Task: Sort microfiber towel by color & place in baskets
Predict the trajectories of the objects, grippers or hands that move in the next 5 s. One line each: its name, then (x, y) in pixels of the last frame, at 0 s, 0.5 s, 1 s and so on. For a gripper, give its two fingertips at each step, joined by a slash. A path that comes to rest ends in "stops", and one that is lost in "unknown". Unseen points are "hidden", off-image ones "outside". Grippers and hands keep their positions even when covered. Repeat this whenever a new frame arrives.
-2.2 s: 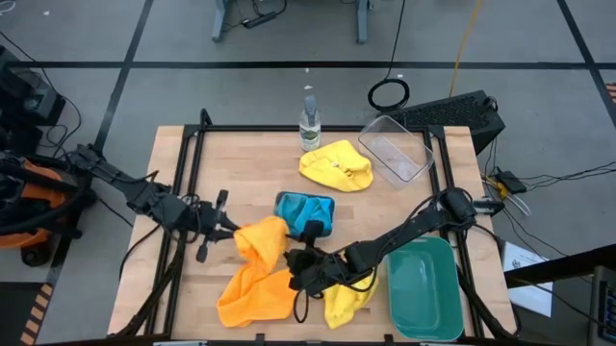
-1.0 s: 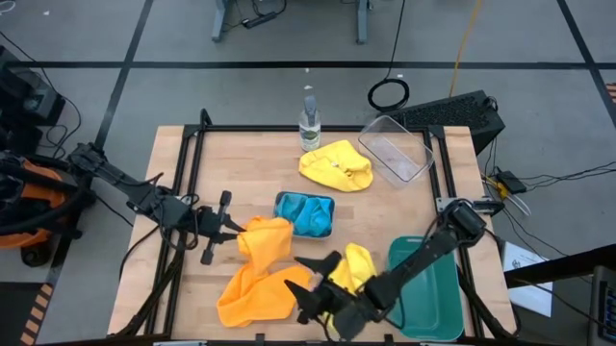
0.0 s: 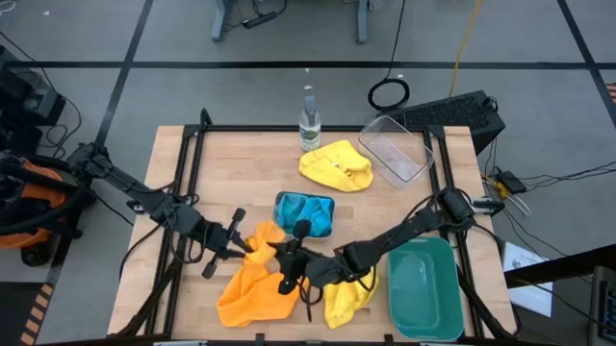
small orange towel: (263, 243) (276, 251) (287, 257) (290, 255) (291, 253) (290, 252) (278, 241) (276, 240) (273, 244) (284, 239) (319, 219)
robot's left gripper: (257, 257)/(256, 259) (257, 259)/(253, 267) (271, 257)/(264, 279) (292, 239)/(287, 268) (291, 251)/(286, 267) (286, 257)/(285, 259) (272, 248)/(272, 250) (270, 246)/(270, 247) (269, 253)/(268, 255) (269, 251)/(267, 260) (272, 228)/(270, 249)
robot's right gripper: (266, 245)/(266, 244) (284, 253)/(284, 253) (289, 260)/(289, 260) (291, 259)/(291, 259) (290, 260)/(290, 258) (292, 261)/(294, 251) (289, 267)/(297, 251) (279, 270)/(292, 242) (267, 261)/(275, 236) (273, 251)/(274, 249) (308, 231)/(309, 227)

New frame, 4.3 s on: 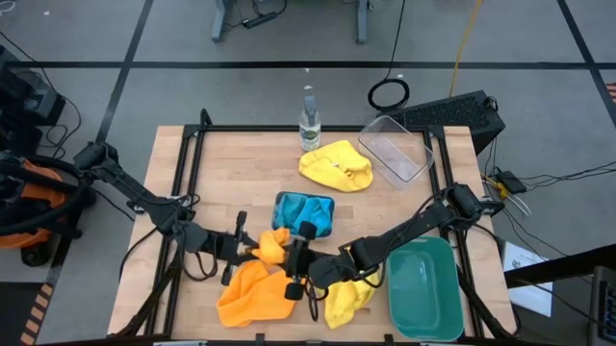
small orange towel: (270, 247) (305, 227) (340, 208) (360, 180) (375, 152) (385, 129) hidden hidden hidden hidden hidden
large orange towel: (260, 294) (260, 294) (260, 294) (260, 294) (260, 294) (262, 295) (263, 294) (264, 293) (265, 292) (269, 289) (273, 286)
robot's left gripper: (269, 252)/(268, 257) (271, 238)/(268, 258) (275, 214)/(276, 234) (276, 216)/(276, 235) (270, 263)/(266, 282) (267, 281)/(261, 299) (267, 280)/(262, 296) (266, 285)/(264, 291) (266, 288)/(266, 290) stops
robot's right gripper: (270, 255)/(272, 247) (289, 244)/(290, 238) (340, 217)/(342, 213) (375, 191)/(377, 188) (382, 156)/(384, 152) (381, 132)/(384, 129) (385, 134)/(387, 131) (386, 142)/(388, 140) (379, 149)/(385, 143) (377, 152)/(388, 141) (371, 155)/(382, 143)

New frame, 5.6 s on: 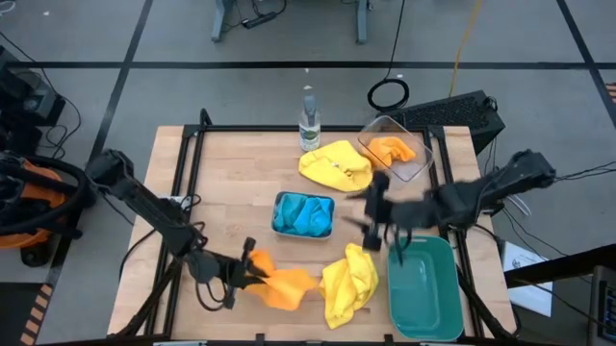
large orange towel: (278, 282) (273, 251) (269, 232) (269, 225) (270, 228) (269, 230) (269, 231) (272, 221) (279, 206) (288, 193) (288, 188)
robot's left gripper: (271, 280)/(270, 281) (262, 236)/(262, 238) (257, 211)/(257, 213) (261, 218)/(262, 221) (267, 233)/(266, 236) (268, 239)/(268, 242) (278, 235)/(277, 238) (269, 230)/(268, 241) (259, 215)/(261, 228) (270, 229)/(271, 242) (281, 219)/(283, 232)
robot's right gripper: (341, 217)/(344, 199) (303, 250)/(304, 234) (290, 262)/(291, 247) (280, 269)/(283, 243) (275, 242)/(280, 216) (272, 243)/(275, 215) (274, 234)/(274, 225) (278, 227)/(278, 225) (285, 198)/(286, 196) (295, 194)/(295, 193) (295, 190)/(295, 189)

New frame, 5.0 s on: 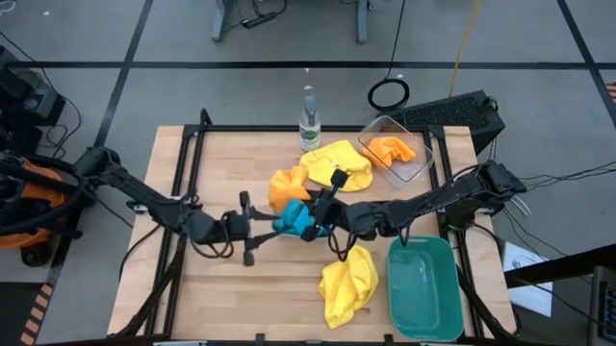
large orange towel: (288, 188) (286, 186) (285, 190) (279, 204) (279, 210) (281, 214) (283, 220) (281, 226) (279, 232) (295, 211) (328, 200)
robot's left gripper: (281, 219)/(283, 232) (281, 233)/(280, 246) (271, 198)/(276, 210) (271, 198)/(276, 210) (276, 210)/(278, 226) (277, 223)/(277, 225) (277, 238)/(277, 239) (277, 237)/(277, 240) (276, 243)/(274, 250) (273, 240)/(271, 254) (275, 217)/(276, 232)
robot's right gripper: (295, 190)/(295, 189) (294, 188)/(295, 186) (294, 195)/(294, 193) (285, 208)/(285, 207) (284, 213)/(284, 212) (284, 224)/(286, 212) (282, 241)/(282, 215) (276, 242)/(275, 223) (276, 235)/(276, 234) (294, 216)/(294, 213) (334, 198)/(335, 196)

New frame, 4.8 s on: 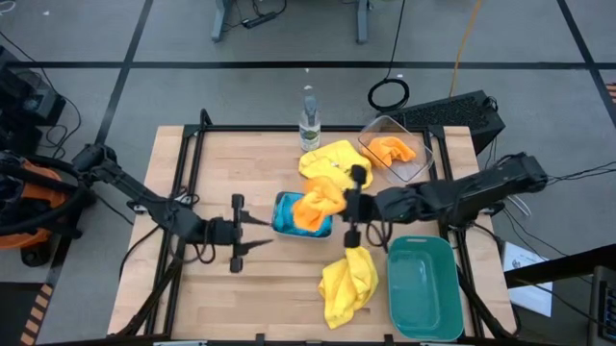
large orange towel: (318, 203) (344, 196) (363, 179) (383, 163) (390, 159) stops
robot's left gripper: (274, 226)/(273, 241) (279, 211)/(280, 225) (277, 225)/(277, 238) (273, 244)/(271, 257) (274, 242)/(272, 256) (280, 223)/(280, 237) (283, 212)/(283, 225) (287, 203)/(287, 216) (286, 193)/(287, 206) stops
robot's right gripper: (320, 205)/(320, 202) (344, 199)/(345, 197) (356, 194)/(357, 192) (384, 165)/(385, 164) (404, 156)/(405, 155) (402, 163)/(404, 161) (397, 164)/(407, 158) (401, 167)/(412, 160) (405, 163)/(406, 162) (398, 162)/(399, 162) (388, 153)/(393, 150)

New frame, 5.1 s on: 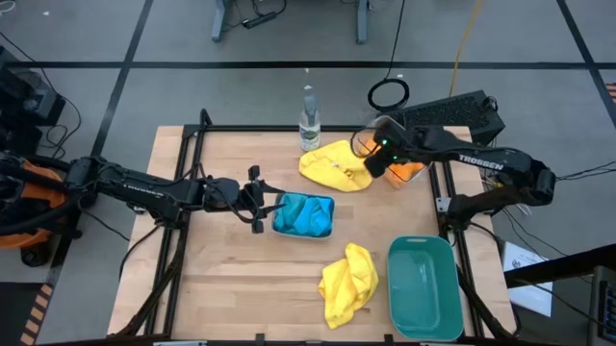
yellow towel with tag: (337, 166) (337, 166) (337, 166) (337, 166) (335, 168) (329, 172) (317, 208) (324, 239) (327, 251) (322, 250) (319, 253)
robot's left gripper: (285, 192)/(285, 204) (284, 192)/(285, 205) (284, 193)/(285, 205) (284, 193)/(285, 205) (284, 193)/(285, 205) (284, 193)/(285, 205) (288, 199)/(288, 212) (288, 241)/(284, 255) (320, 258)/(317, 272) (322, 260)/(321, 266) (320, 273)/(319, 276)
robot's right gripper: (378, 155)/(383, 151) (345, 174)/(350, 167) (342, 177)/(351, 162) (342, 182)/(348, 166) (344, 185)/(347, 176) (342, 174)/(342, 174) (330, 210)/(330, 210) (341, 253)/(341, 253) (332, 252)/(332, 252) (323, 270)/(327, 250) (314, 270)/(318, 252)

